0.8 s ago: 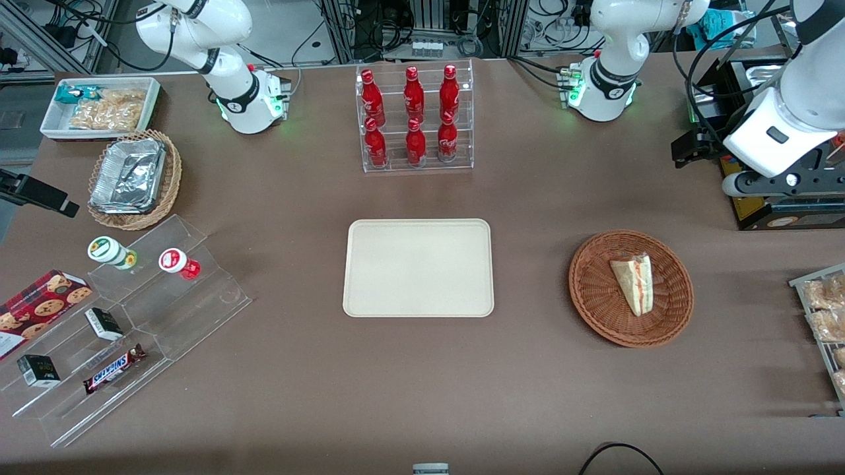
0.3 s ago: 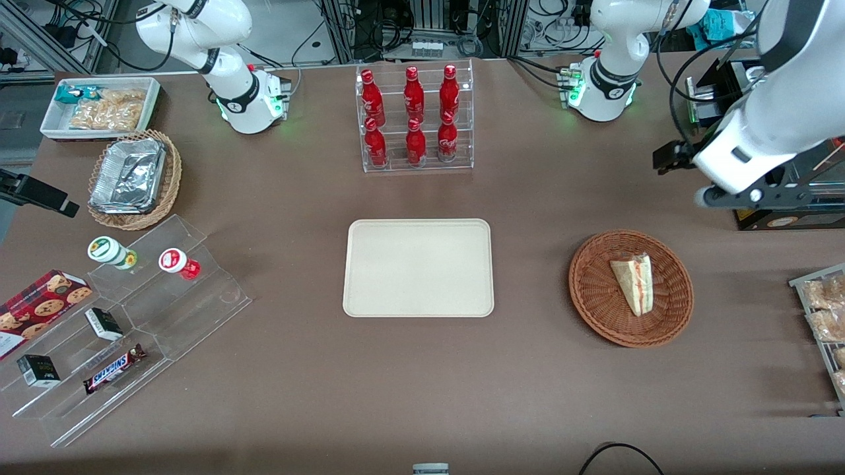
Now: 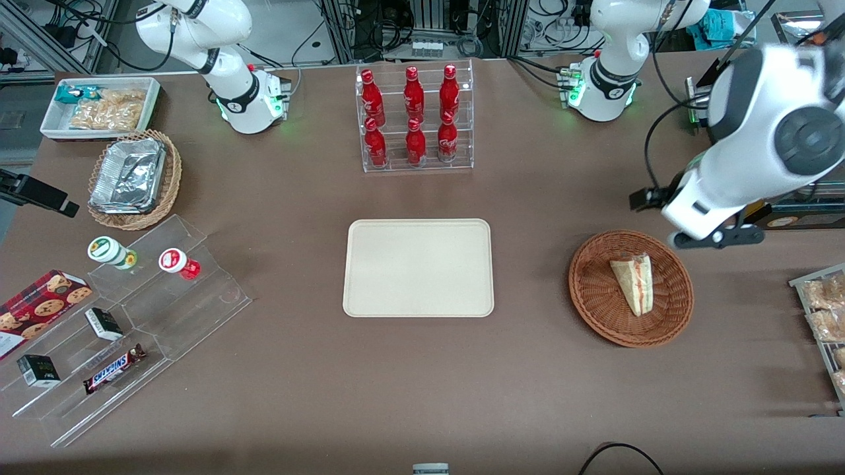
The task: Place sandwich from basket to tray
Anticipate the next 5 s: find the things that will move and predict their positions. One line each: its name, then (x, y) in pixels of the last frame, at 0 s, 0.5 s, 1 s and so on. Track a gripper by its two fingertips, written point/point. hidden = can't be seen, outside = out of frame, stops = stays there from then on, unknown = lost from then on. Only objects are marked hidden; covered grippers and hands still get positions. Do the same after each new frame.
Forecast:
wrapped triangular sandwich: (634, 282) (634, 282) (634, 282) (631, 282) (558, 275) (485, 267) (424, 262) stops
gripper: (639, 206)/(688, 202) (609, 252)/(645, 240) (623, 265)/(655, 250) (621, 281)/(641, 269) (601, 282)/(612, 277) (479, 248)/(486, 247) (422, 246)/(430, 245) (426, 260)/(461, 251) (584, 242)/(634, 236) (664, 219)/(719, 213) (662, 165)/(716, 161)

